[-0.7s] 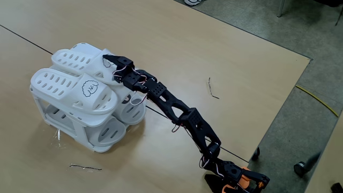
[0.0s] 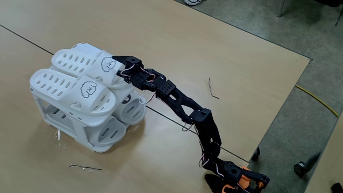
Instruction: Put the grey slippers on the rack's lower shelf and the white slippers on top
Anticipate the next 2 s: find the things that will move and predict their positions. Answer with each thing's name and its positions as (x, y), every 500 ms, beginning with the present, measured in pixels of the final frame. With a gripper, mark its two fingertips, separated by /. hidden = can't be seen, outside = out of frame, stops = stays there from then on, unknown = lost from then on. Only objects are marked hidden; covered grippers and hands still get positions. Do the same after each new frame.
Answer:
gripper: (113, 59)/(113, 67) (125, 66)/(125, 74) (162, 55)/(162, 55) (195, 93)/(195, 93) (249, 125)/(249, 125)

